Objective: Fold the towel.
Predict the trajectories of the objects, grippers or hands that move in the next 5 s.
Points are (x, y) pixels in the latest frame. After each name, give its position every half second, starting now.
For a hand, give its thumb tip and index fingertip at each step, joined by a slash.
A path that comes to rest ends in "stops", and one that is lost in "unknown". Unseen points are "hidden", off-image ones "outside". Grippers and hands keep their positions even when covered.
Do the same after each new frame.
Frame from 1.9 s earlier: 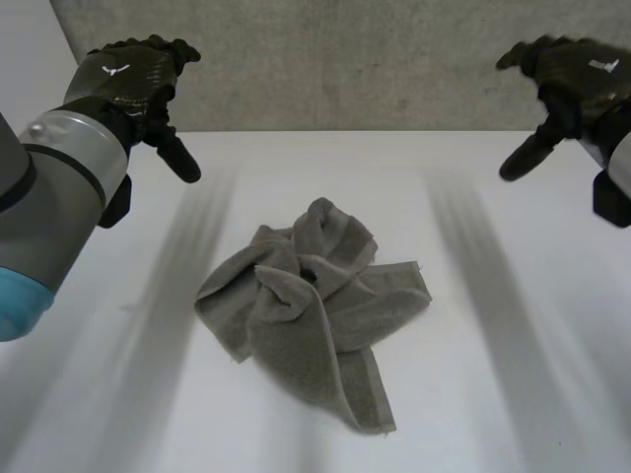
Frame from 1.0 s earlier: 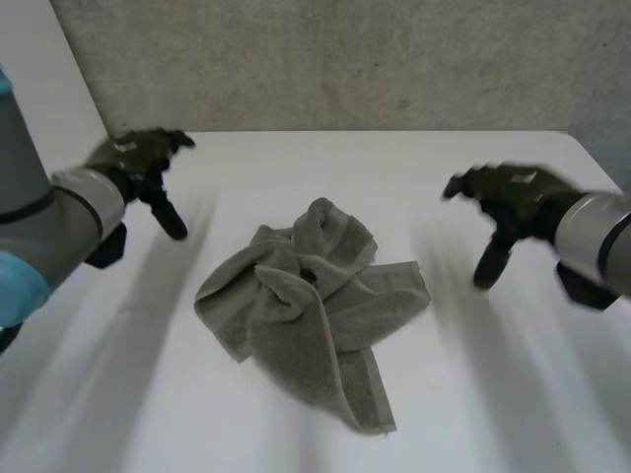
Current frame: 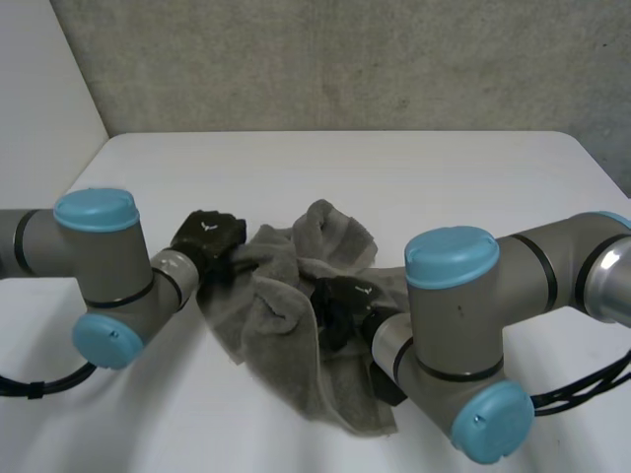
gray towel: (314, 307) (297, 285) (281, 262) (264, 239) (254, 223) (296, 235) (315, 261) (330, 84) (336, 144) (341, 203) (345, 251)
left robot hand: (226, 276)/(240, 253) (214, 224)/(229, 200) (202, 172)/(218, 147) (190, 120)/(207, 95) (185, 102)/(207, 73) (173, 162)/(189, 132) (218, 223)/(232, 207) (195, 91)/(210, 61) (190, 170)/(209, 133) (185, 250)/(208, 204) (182, 314)/(208, 263)
right robot hand: (332, 344)/(318, 321) (349, 361)/(328, 318) (366, 377)/(338, 315) (384, 394)/(347, 312) (329, 352)/(308, 326) (493, 208)/(471, 191) (496, 187)/(474, 171) (523, 47)/(508, 28) (528, 131)/(514, 110) (534, 214)/(520, 192) (538, 282)/(524, 259)

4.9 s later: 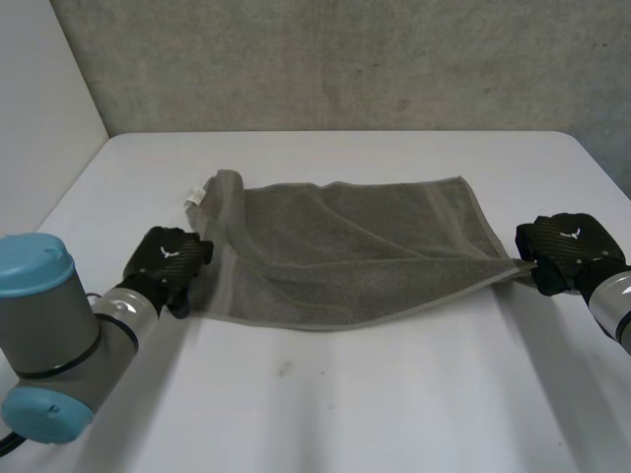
gray towel: (345, 251) (345, 251) (345, 251) (345, 251) (345, 251) (345, 251) (346, 251) (347, 251) (347, 254) (346, 274) (358, 286)
left robot hand: (181, 313)/(207, 261) (186, 317)/(214, 268) (192, 301)/(207, 275) (188, 314)/(215, 267) (190, 304)/(209, 275) (187, 306)/(213, 269) (188, 303)/(212, 269) (189, 297)/(207, 272) (177, 303)/(192, 284) (129, 340)/(147, 317) (153, 290)/(169, 271)
right robot hand: (538, 281)/(525, 258) (537, 285)/(524, 262) (537, 285)/(524, 262) (537, 286)/(523, 263) (536, 287)/(523, 264) (536, 287)/(523, 264) (536, 288)/(522, 266) (535, 289)/(521, 267) (542, 293)/(526, 271) (570, 299)/(543, 276) (540, 275)/(509, 255)

